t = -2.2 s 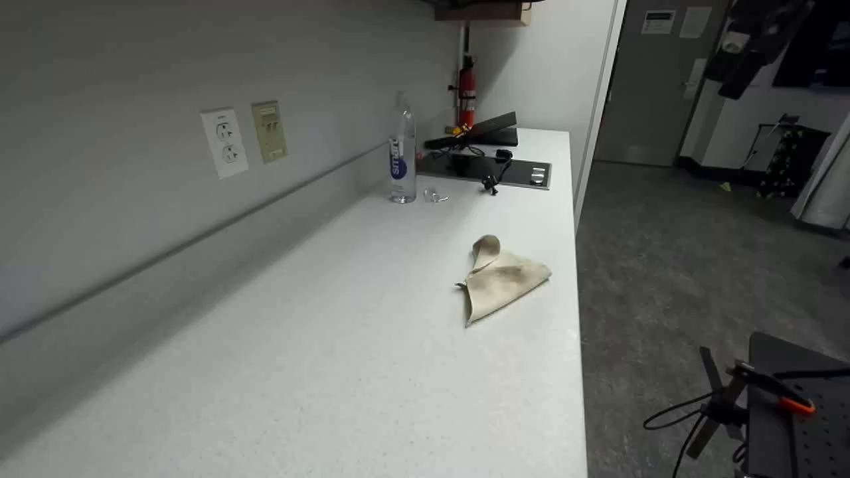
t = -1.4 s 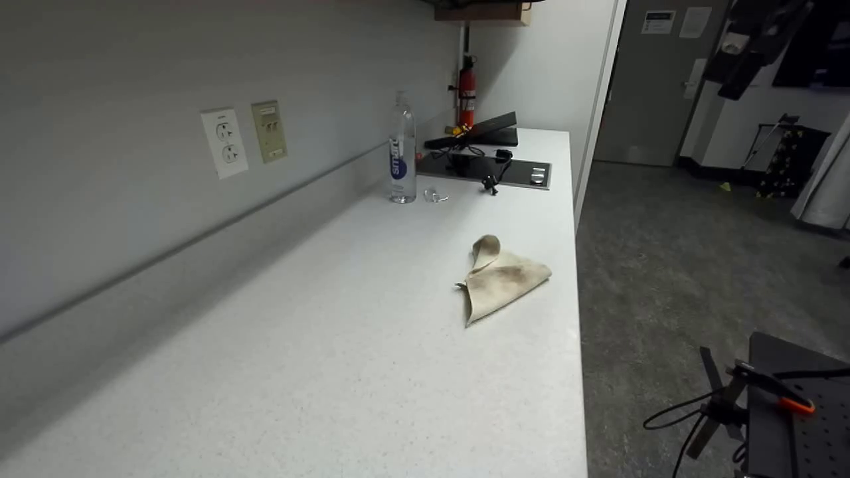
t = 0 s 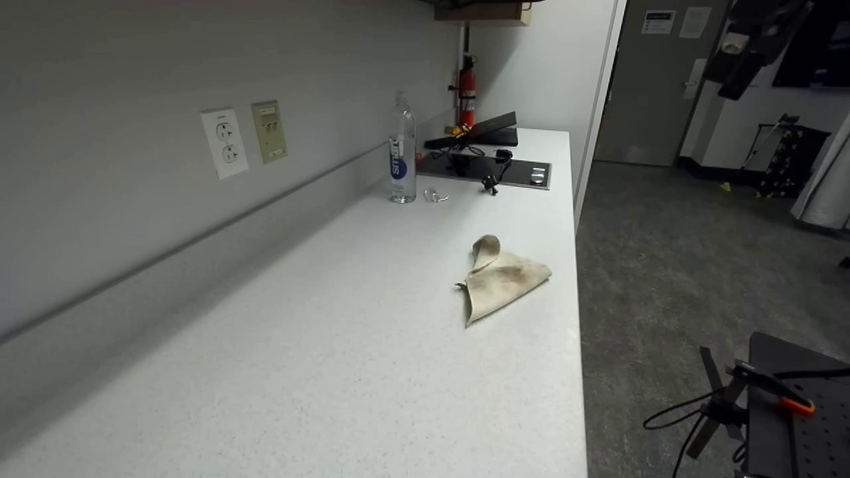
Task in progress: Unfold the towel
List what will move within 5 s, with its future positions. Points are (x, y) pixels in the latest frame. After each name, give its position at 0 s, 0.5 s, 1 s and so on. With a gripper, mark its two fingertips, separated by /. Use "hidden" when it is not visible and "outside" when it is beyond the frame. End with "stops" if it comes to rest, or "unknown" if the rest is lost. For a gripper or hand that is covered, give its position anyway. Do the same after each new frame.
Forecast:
gripper: (727, 95)/(714, 80) (727, 95)/(714, 80) (727, 95)/(714, 80) (727, 95)/(714, 80) (727, 95)/(714, 81) (720, 103)/(705, 91) (712, 112)/(694, 101) (703, 117)/(684, 108) (633, 124)/(607, 119) (573, 140)/(544, 142) (562, 152)/(536, 164)

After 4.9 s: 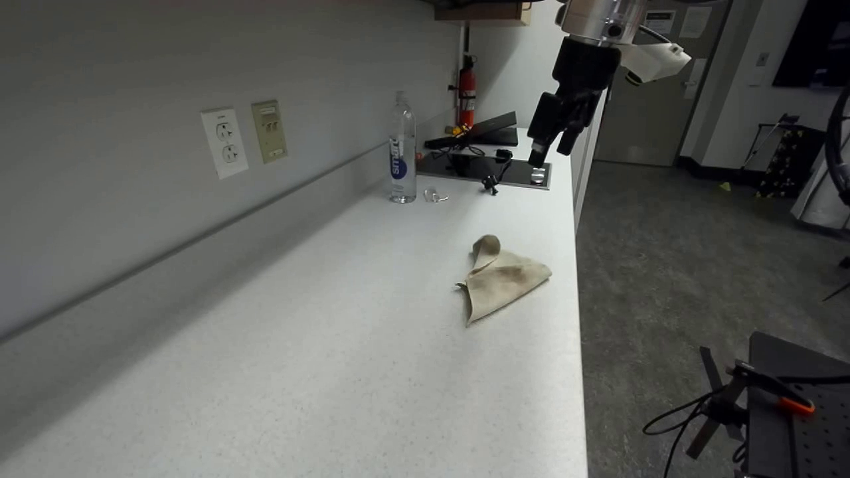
gripper: (562, 153)/(536, 165) (561, 158)/(534, 170) (539, 194)/(515, 212) (518, 201)/(496, 222) (517, 204)/(494, 223) (509, 226)/(488, 248) (498, 225)/(484, 248) (491, 233)/(486, 241) (489, 229)/(488, 230) (532, 217)/(531, 218) (575, 241)/(574, 242)

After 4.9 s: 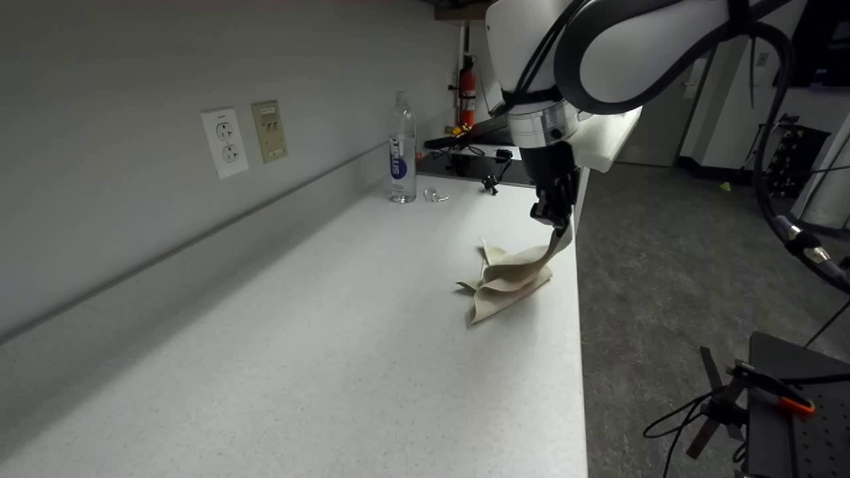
stained beige towel: (514, 276) (525, 286) (528, 292) (530, 297) (530, 297) (530, 297) (530, 297) (529, 298) (523, 294) stops
gripper: (565, 233)/(564, 234) (591, 257)/(591, 258) (597, 247)/(587, 265) (570, 229)/(551, 257) (522, 236)/(515, 244) (513, 255)/(513, 255) (509, 266)/(508, 266) (499, 269)/(499, 269) (479, 260)/(479, 260) (452, 245)/(451, 245) (450, 231)/(450, 231)

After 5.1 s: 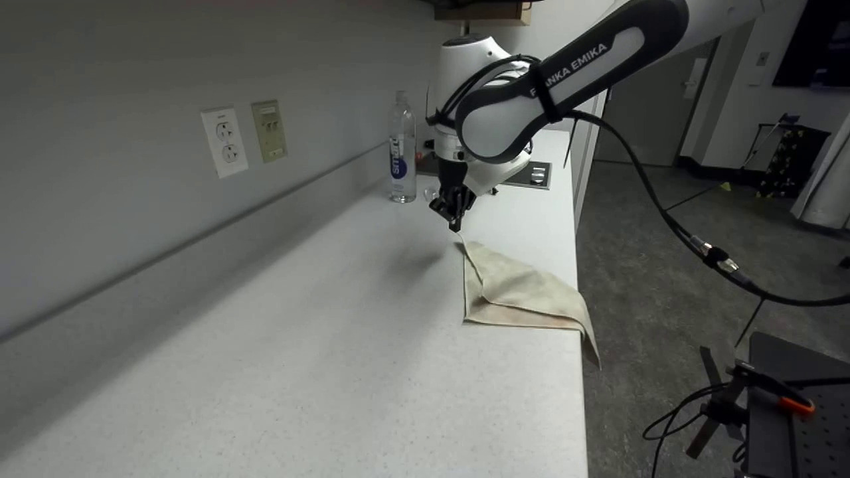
stained beige towel: (522, 293) (522, 293) (522, 293) (513, 288) (500, 280) (487, 273) (477, 270) stops
gripper: (455, 229)/(455, 229) (488, 232)/(488, 232) (507, 253)/(507, 253) (507, 264)/(507, 264) (493, 259)/(493, 260) (465, 248)/(465, 248) (458, 246)/(457, 246) (460, 231)/(460, 231) (467, 242)/(463, 245) (469, 241)/(448, 254) (474, 245)/(440, 261)

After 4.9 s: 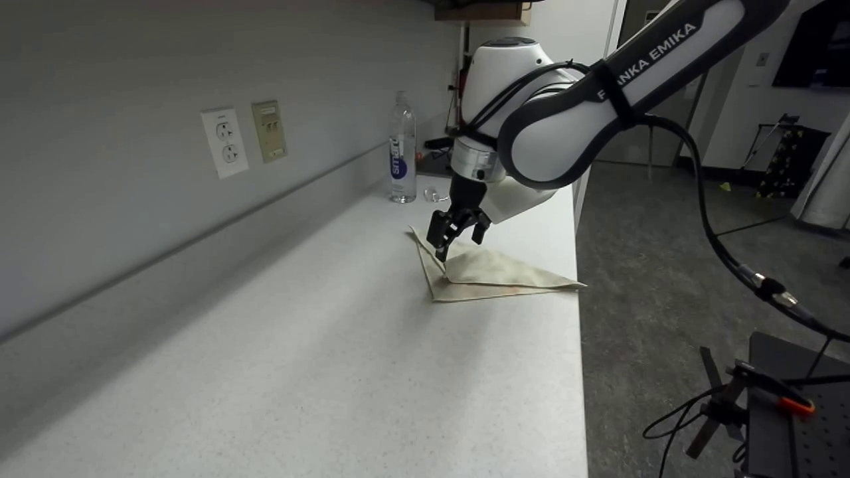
stained beige towel: (477, 270) (477, 270) (477, 270) (478, 268) (479, 267) (483, 263) (488, 256) stops
gripper: (475, 241)/(441, 258) (474, 255)/(437, 269) (473, 253)/(445, 264) (463, 257)/(457, 259) (465, 248)/(465, 249) (483, 211)/(482, 211) (491, 188)/(490, 189) (504, 179)/(496, 186) (511, 170)/(489, 191) (517, 164)/(492, 189) (533, 147)/(509, 167)

